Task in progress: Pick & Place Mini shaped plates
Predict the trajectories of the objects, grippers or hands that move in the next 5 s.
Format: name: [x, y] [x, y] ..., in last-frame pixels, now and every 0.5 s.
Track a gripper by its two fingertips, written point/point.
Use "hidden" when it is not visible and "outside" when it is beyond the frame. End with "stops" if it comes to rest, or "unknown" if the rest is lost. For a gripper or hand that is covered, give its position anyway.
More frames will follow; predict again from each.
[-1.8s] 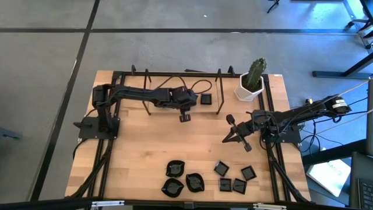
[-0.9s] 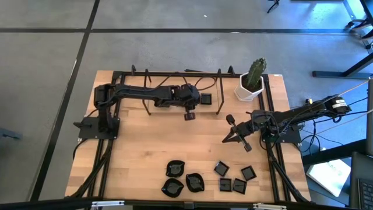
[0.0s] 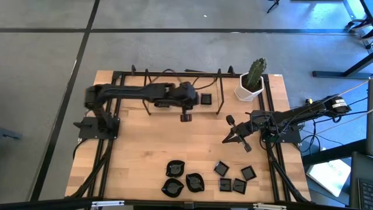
robot's left gripper: [196, 104]/[196, 104] [168, 125]/[168, 125] [150, 120]/[150, 120] [153, 117]/[153, 117] stops
robot's right gripper: [223, 143]/[222, 143] [223, 144]/[222, 143] [222, 140]/[221, 140] [221, 141]/[221, 141] [219, 142]/[219, 142] [215, 141]/[215, 141] [215, 142]/[215, 141] [215, 142]/[215, 141] [214, 145]/[214, 144] [244, 161]/[244, 161] [250, 176]/[249, 174]

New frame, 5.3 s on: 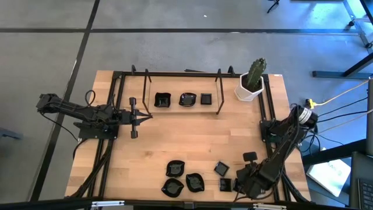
robot's right gripper: [250, 177]/[249, 173] [252, 184]/[251, 180] [252, 183]/[251, 179] [250, 184]/[249, 177] [252, 183]/[250, 177] [252, 179]/[251, 178] [252, 174]/[252, 174] [239, 164]/[239, 163] [219, 143]/[219, 143] [209, 124]/[209, 123] [204, 104]/[204, 104]

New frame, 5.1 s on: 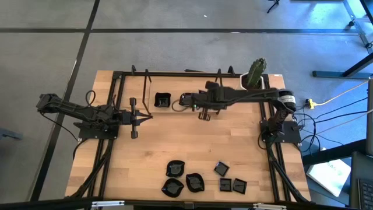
robot's right gripper: [204, 100]/[204, 100] [205, 99]/[205, 98] [206, 97]/[206, 97] [206, 98]/[207, 98] [207, 98]/[207, 97] [206, 101]/[206, 97] [203, 92]/[204, 88] stops

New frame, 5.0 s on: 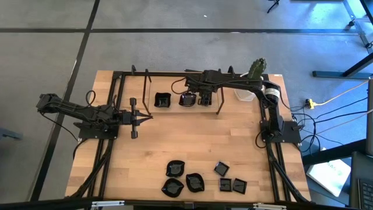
black square plate: [205, 100] [205, 100] [205, 100] [205, 100] [205, 100] [205, 100] [205, 102] [205, 104] [205, 107] [205, 109] hidden
black square plate: [206, 99] [206, 99] [206, 99] [206, 99] [206, 99] [206, 99] [205, 101] [205, 103] [205, 105] [205, 107] hidden
robot's right gripper: [205, 91]/[206, 88] [205, 92]/[206, 88] [205, 91]/[206, 87] [205, 92]/[206, 88] [206, 95]/[207, 92] [202, 97]/[202, 93] [205, 89]/[206, 86] [206, 92]/[206, 89] [205, 93]/[205, 89] [205, 92]/[206, 88] [204, 110]/[205, 107]

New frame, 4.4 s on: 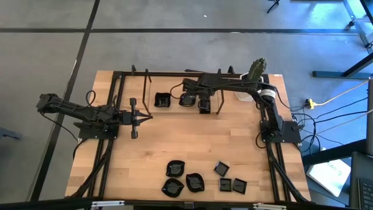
robot's right gripper: [206, 93]/[206, 90] [204, 99]/[205, 95] [206, 128]/[206, 128] [206, 123]/[206, 123] [205, 114]/[205, 114] [206, 111]/[206, 111] [206, 109]/[206, 109] [206, 112]/[206, 112] [199, 102]/[199, 101] [200, 91]/[200, 90] [203, 91]/[203, 90]

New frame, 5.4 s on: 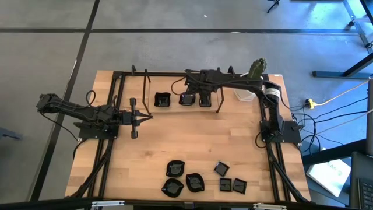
robot's right gripper: [204, 90]/[204, 89] [204, 91]/[204, 90] [205, 90]/[205, 89] [209, 100]/[209, 99] [205, 107]/[205, 106] stops

